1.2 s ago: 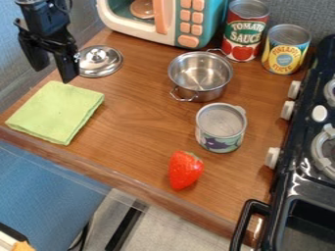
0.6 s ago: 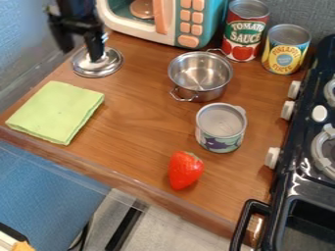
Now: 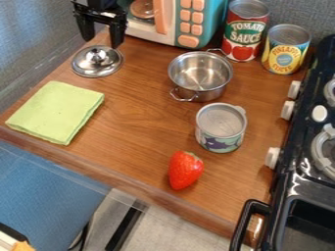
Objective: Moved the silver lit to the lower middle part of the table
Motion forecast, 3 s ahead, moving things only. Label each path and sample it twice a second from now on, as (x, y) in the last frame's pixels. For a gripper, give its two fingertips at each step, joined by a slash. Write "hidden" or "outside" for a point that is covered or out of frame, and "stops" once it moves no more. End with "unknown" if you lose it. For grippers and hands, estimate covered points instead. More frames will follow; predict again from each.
silver pot lid: (97, 61) (98, 61) (100, 62) (103, 62) (108, 62) (116, 94) (128, 133)
black robot gripper: (89, 40)/(116, 47) (90, 58)/(113, 63) (93, 55)/(109, 60) (97, 53)/(107, 57) (100, 54)/(111, 60) (109, 86)/(121, 93) (121, 125)/(133, 132)

